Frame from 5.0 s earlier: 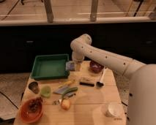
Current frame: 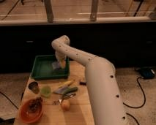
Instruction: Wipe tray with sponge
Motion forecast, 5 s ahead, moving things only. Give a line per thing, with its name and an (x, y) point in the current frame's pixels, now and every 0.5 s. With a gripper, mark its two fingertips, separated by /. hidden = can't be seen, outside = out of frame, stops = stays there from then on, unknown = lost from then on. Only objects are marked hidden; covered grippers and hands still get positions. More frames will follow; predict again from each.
blue-gray sponge: (58, 65) (58, 68) (59, 70) (61, 71) (63, 70) (60, 70) (59, 71) (61, 71) (60, 70) (57, 71) (61, 72)
robot's right gripper: (60, 66)/(59, 65) (59, 68)/(59, 68) (61, 71)/(61, 70) (64, 71)/(63, 70) (65, 70)/(65, 69) (61, 69)/(61, 68) (60, 72)/(59, 72) (65, 70)/(64, 69) (60, 69)/(59, 68) (58, 72)/(57, 71) (64, 72)/(63, 71)

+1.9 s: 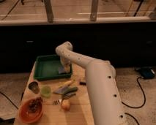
blue-gray sponge: (64, 70) (60, 69) (58, 71) (61, 71) (62, 70) (56, 71) (60, 72) (63, 69) (61, 71) (58, 72) (62, 72)
robot's right gripper: (65, 70)/(65, 69) (62, 69)/(61, 68) (60, 72)/(59, 71) (64, 71)/(64, 71) (61, 69)/(60, 68) (58, 71)/(57, 70) (62, 72)/(62, 71) (64, 69)/(64, 68) (59, 69)/(58, 68) (57, 72)/(57, 71) (65, 72)/(64, 71)

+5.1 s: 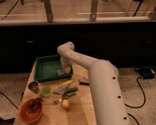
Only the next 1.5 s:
blue-gray sponge: (63, 72) (60, 70) stops
robot's right gripper: (65, 71)/(64, 70) (61, 69)/(60, 69) stops

